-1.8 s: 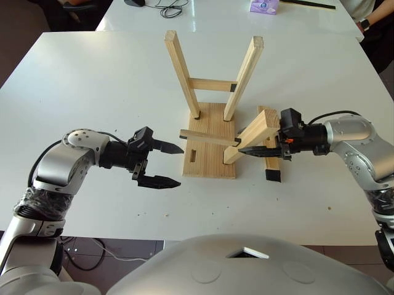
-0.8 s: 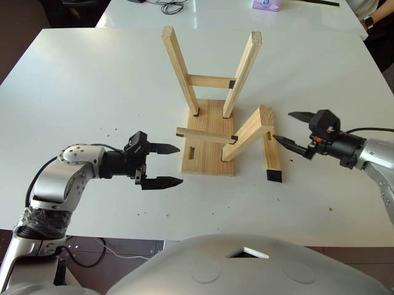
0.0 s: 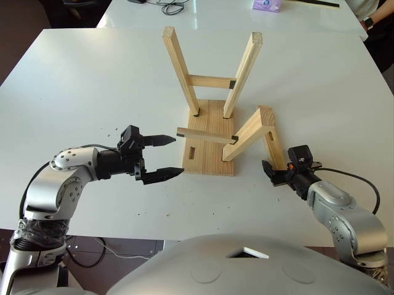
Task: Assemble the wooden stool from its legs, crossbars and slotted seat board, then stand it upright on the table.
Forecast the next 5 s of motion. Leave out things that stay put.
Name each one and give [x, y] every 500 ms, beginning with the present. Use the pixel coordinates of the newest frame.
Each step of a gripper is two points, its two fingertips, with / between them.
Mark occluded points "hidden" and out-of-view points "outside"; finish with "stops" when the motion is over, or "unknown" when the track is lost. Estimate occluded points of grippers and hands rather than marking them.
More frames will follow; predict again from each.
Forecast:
wooden leg with black tip: [272, 142] [275, 142] [284, 128] [276, 80] [262, 42] [233, 41] [223, 39] [225, 45] [225, 48] [184, 39] [143, 29]
left gripper: [176, 140]/[184, 170] [174, 130]/[183, 159] [162, 101]/[176, 128] [198, 70]/[209, 105] [226, 40]/[234, 78] [230, 22]/[239, 56] [254, 15]/[252, 57] [260, 14]/[262, 38] [262, 23]/[264, 50] [203, 13]/[208, 30] [144, 4]/[153, 10]
right gripper: [288, 152]/[262, 160] [286, 152]/[268, 155] [294, 141]/[278, 143] [298, 100]/[284, 114] [299, 70]/[289, 95] [292, 72]/[283, 104] [282, 64]/[275, 98] [274, 73]/[267, 106] [275, 77]/[268, 111] [288, 87]/[280, 122] [300, 96]/[292, 133]

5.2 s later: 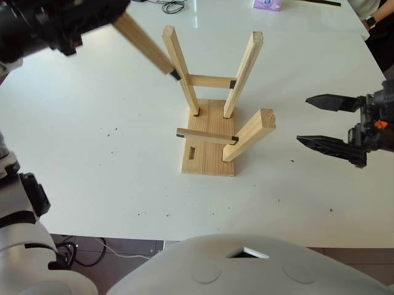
wooden stool frame with slotted seat: [214, 114] [214, 114] [215, 114] [216, 114] [215, 114] [212, 113] [210, 112] [213, 108] [216, 104] stops
wooden leg with black tip: [126, 26] [142, 105] [153, 128] [159, 140] [158, 141] [162, 135] [165, 131] [176, 125] [186, 121] [188, 121] [190, 121]
left gripper: [120, 0]/[130, 2] [160, 96]/[166, 115] [172, 117]/[177, 136] [179, 129]/[181, 150] [180, 132]/[181, 153] [182, 128]/[183, 147] [185, 126]/[185, 144] [194, 119]/[196, 138] [202, 115]/[205, 132] [204, 114]/[208, 132] [205, 115]/[209, 132]
right gripper: [305, 100]/[296, 138] [302, 117]/[292, 154] [298, 129]/[294, 167] [294, 138]/[294, 179] [290, 140]/[289, 182] [283, 139]/[282, 180] [276, 138]/[275, 183] [256, 118]/[248, 159] [221, 92]/[210, 113] outside outside

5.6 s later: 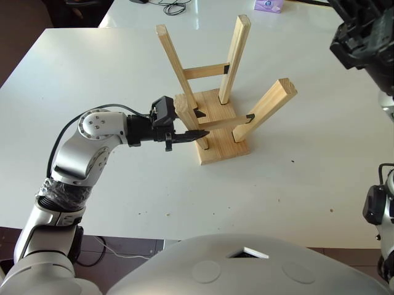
wooden stool frame with slotted seat: [217, 103] [216, 103] [216, 103] [216, 103] [216, 103] [217, 100] [217, 97] [215, 100] [212, 103] [210, 104] [208, 105]
wooden leg with black tip: [191, 121] [193, 128] [193, 128] [193, 128] [193, 128] [197, 125] [200, 122] [188, 124] [175, 126] [173, 126] [171, 127]
left gripper: [206, 115]/[210, 132] [197, 134]/[206, 161] [174, 121]/[181, 149] [172, 45]/[182, 70] [203, 31]/[216, 56] [211, 29]/[226, 51] [201, 48]/[215, 64] [177, 71]/[191, 87] [152, 95]/[166, 111] [148, 91]/[169, 106] [144, 88]/[171, 100]
right gripper: outside [311, 0]/[303, 0] [323, 3]/[314, 4] [306, 21]/[301, 25] [282, 35]/[278, 38] [267, 39]/[263, 42] [265, 47]/[262, 51] [262, 65]/[258, 68] [259, 82]/[255, 85] [268, 78]/[261, 80] [278, 75]/[266, 75]

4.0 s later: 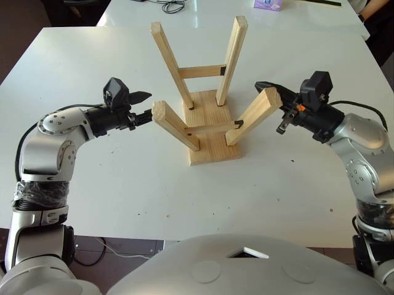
wooden stool frame with slotted seat: [212, 103] [210, 104] [208, 105] [208, 105] [210, 104] [214, 105] [217, 109] [220, 116] [223, 122] [225, 126] [227, 129]
wooden leg with black tip: [175, 126] [173, 126] [171, 127] [170, 126] [171, 124] [179, 127] [195, 134] [216, 145] [238, 156] [253, 162] [265, 165]
left gripper: [152, 95]/[166, 111] [148, 91]/[169, 106] [144, 88]/[171, 100] [120, 84]/[153, 93] [88, 84]/[124, 90] [139, 92]/[169, 104] [158, 100]/[182, 116] [157, 108]/[175, 127] [156, 116]/[168, 139] [158, 122]/[169, 146] [161, 127]/[174, 151]
right gripper: [259, 82]/[255, 85] [268, 78]/[261, 80] [278, 75]/[266, 75] [310, 81]/[295, 80] [355, 98]/[339, 96] [314, 97]/[301, 99] [290, 106]/[279, 111] [278, 122]/[270, 129] [266, 138]/[260, 148] [265, 155]/[259, 166] [271, 175]/[265, 184]

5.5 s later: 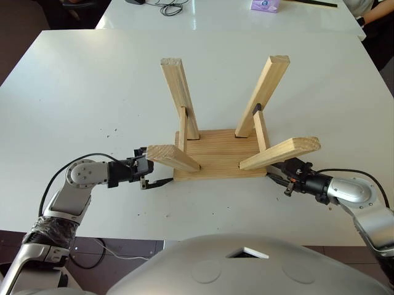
wooden stool frame with slotted seat: [224, 135] [222, 135] [221, 137] [219, 138] [219, 139] [222, 140] [223, 141] [224, 141] [225, 141] [224, 146] [222, 149]
wooden leg with black tip: [173, 158] [168, 154] [167, 158] [164, 147] [169, 130] [179, 116] [185, 108] [186, 108] [186, 108] [185, 111] [178, 108]
left gripper: [163, 151]/[174, 179] [165, 160]/[172, 178] [169, 167]/[174, 182] [166, 177]/[170, 189] [161, 179]/[165, 193] [157, 177]/[160, 193] [159, 175]/[161, 192] [168, 172]/[173, 189] [178, 170]/[184, 186] [177, 173]/[181, 184] [166, 179]/[172, 193]
right gripper: [269, 163]/[266, 174] [267, 168]/[263, 178] [268, 165]/[263, 173] [271, 164]/[267, 174] [277, 168]/[273, 181] [285, 174]/[279, 189] [286, 178]/[279, 195] [276, 178]/[269, 194] [266, 178]/[259, 194] [265, 184]/[259, 195] [275, 190]/[266, 202]

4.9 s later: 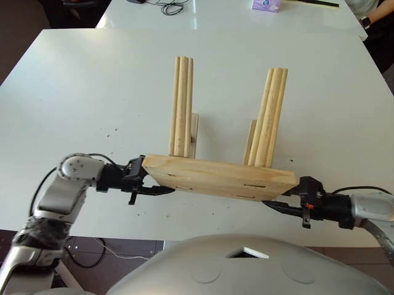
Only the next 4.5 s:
wooden stool frame with slotted seat: [222, 149] [222, 147] [223, 133] [222, 123] [220, 114] stops
wooden leg with black tip: [181, 109] [167, 101] [164, 102] [174, 105] [183, 108] stops
left gripper: [169, 177]/[175, 190] [151, 186]/[160, 204] [129, 186]/[140, 206] [144, 164]/[149, 178] [159, 143]/[158, 149] [134, 180]/[135, 197] [127, 101]/[148, 107] [147, 101]/[167, 105] [148, 95]/[170, 100] [147, 94]/[169, 98]
right gripper: [271, 190]/[262, 201] [293, 191]/[285, 208] [329, 176]/[332, 194] [320, 164]/[329, 177] [311, 152]/[327, 159] [315, 162]/[313, 167] [321, 108]/[301, 109] [300, 108]/[282, 111] [295, 104]/[276, 108] [291, 101]/[273, 106]

